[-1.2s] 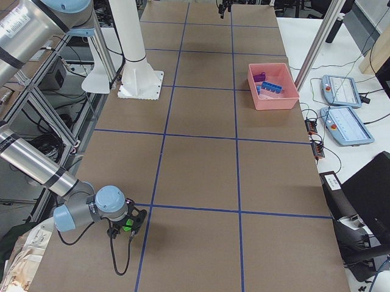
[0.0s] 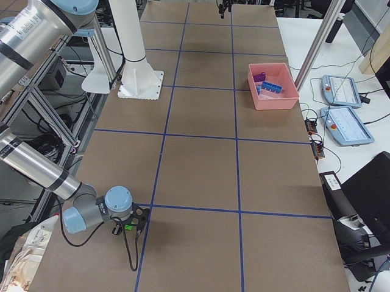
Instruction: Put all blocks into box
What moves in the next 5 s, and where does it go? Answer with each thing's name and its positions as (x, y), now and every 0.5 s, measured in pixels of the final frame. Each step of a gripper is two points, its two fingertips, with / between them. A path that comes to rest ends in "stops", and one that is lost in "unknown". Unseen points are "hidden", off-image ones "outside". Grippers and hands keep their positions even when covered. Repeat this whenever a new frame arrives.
green block: (127, 225) (140, 214) (158, 198) (191, 170) (230, 131) (244, 106) (258, 80) (264, 73) (266, 72) (263, 73) (259, 74)
robot's left gripper: (228, 13)/(222, 19) (228, 13)/(222, 19) (226, 9)/(220, 16) outside/(217, 6) outside outside stops
robot's right gripper: (127, 218)/(123, 228) (131, 216)/(129, 223) (160, 194)/(158, 201) (199, 164)/(198, 170) (231, 128)/(230, 134) (249, 92)/(248, 97) (263, 72)/(262, 76) (269, 69)/(268, 73) (268, 69)/(267, 73) (261, 72)/(261, 75) (259, 72)/(258, 76)

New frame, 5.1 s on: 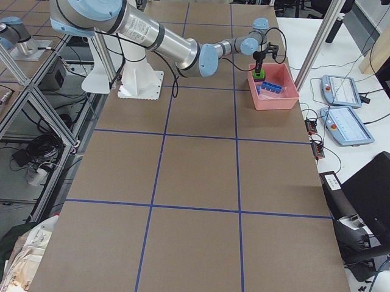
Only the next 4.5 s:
robot's right gripper: (259, 72)/(258, 76) (259, 63)/(257, 72) (262, 58)/(260, 68) (262, 70)/(262, 81) (253, 108)/(257, 121) (220, 157)/(226, 175) (190, 184)/(194, 204) (185, 182)/(187, 203) (190, 178)/(192, 199) (189, 180)/(191, 201)

